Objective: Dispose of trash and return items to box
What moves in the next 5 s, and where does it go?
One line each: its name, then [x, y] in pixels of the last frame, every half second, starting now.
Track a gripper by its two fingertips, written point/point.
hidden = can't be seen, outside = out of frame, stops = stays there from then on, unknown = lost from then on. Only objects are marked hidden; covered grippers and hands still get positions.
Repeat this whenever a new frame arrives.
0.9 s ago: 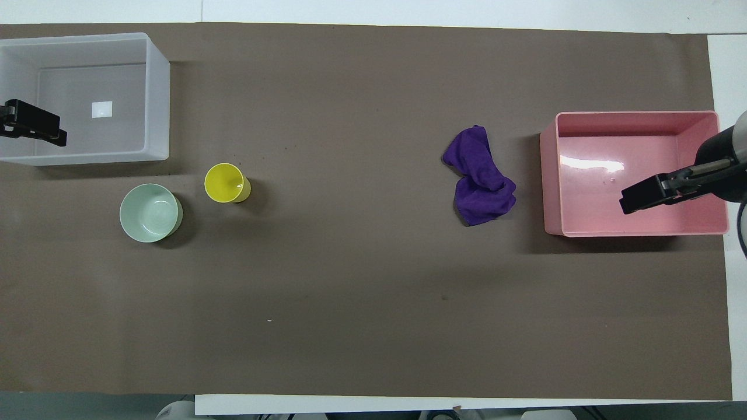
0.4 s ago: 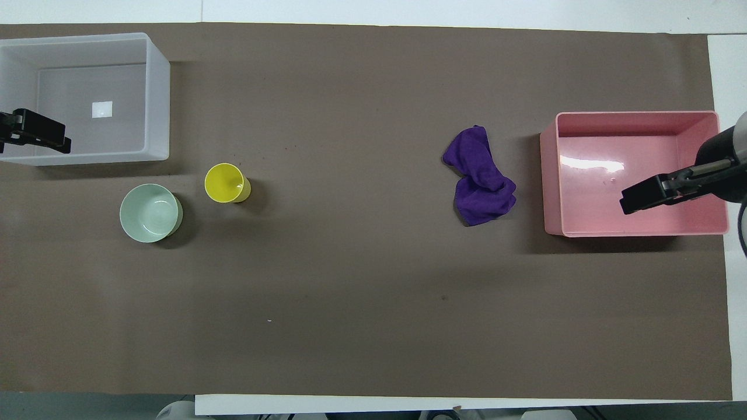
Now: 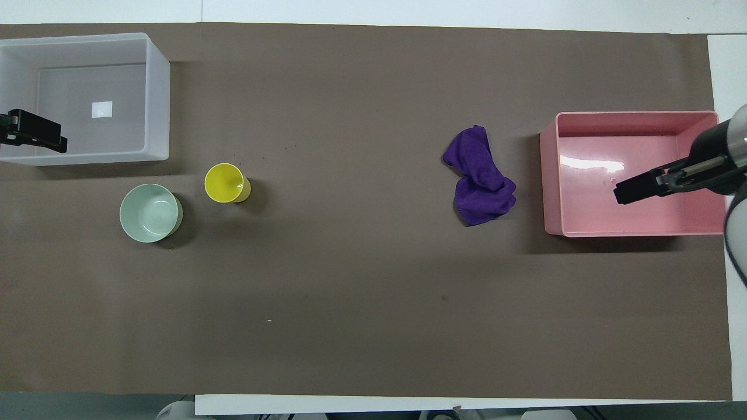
mint green bowl: [151, 212] [151, 212] [151, 212] [116, 180] [91, 138] [113, 109] [121, 123] [121, 123] [121, 123] hidden [121, 123]
yellow cup: [226, 183] [226, 183] [226, 183] [226, 183] [226, 183] [226, 183] [226, 183] [226, 183] [226, 183] [220, 170] [143, 129]
purple cloth: [480, 177] [480, 177] [480, 177] [482, 175] [498, 167] [555, 154] [613, 167] [595, 183] [588, 185] stops
robot's left gripper: [58, 145]/outside [120, 210]/[72, 214] [149, 222]/[123, 226] [118, 217]/[116, 218] [57, 136]/[55, 137] [88, 121]/[87, 122] [97, 108]/[71, 117] [175, 136]/[129, 147] [229, 184]/[197, 192] [210, 185]/[209, 185] [125, 130]/[123, 131]
robot's right gripper: [679, 178]/[620, 196] [549, 162]/[504, 181] [509, 170]/[473, 186] [494, 179]/[484, 183] [508, 164]/[504, 165] [571, 150]/[567, 151] [632, 165]/[628, 166] [612, 180]/[606, 181] [626, 171]/[592, 177] [642, 164]/[592, 176] [682, 180]/[624, 193]

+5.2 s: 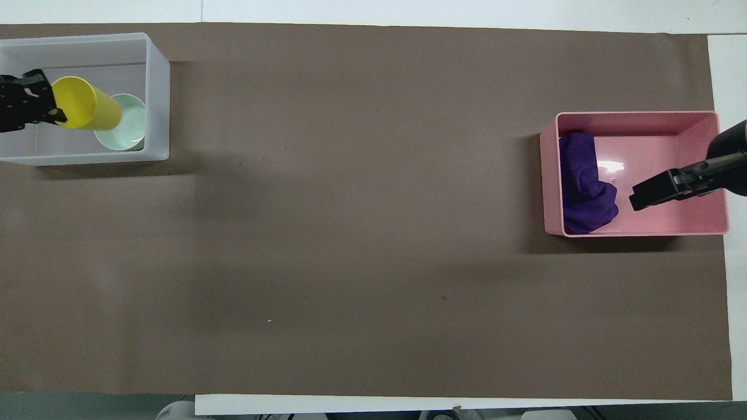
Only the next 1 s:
yellow cup: [84, 104] [110, 116] [115, 125]
robot's left gripper: [53, 115]/[52, 116] [86, 122]/[85, 123] [100, 120]/[83, 130]
robot's right gripper: [698, 190]/[638, 203] [696, 205]/[636, 218] [696, 208]/[636, 221]

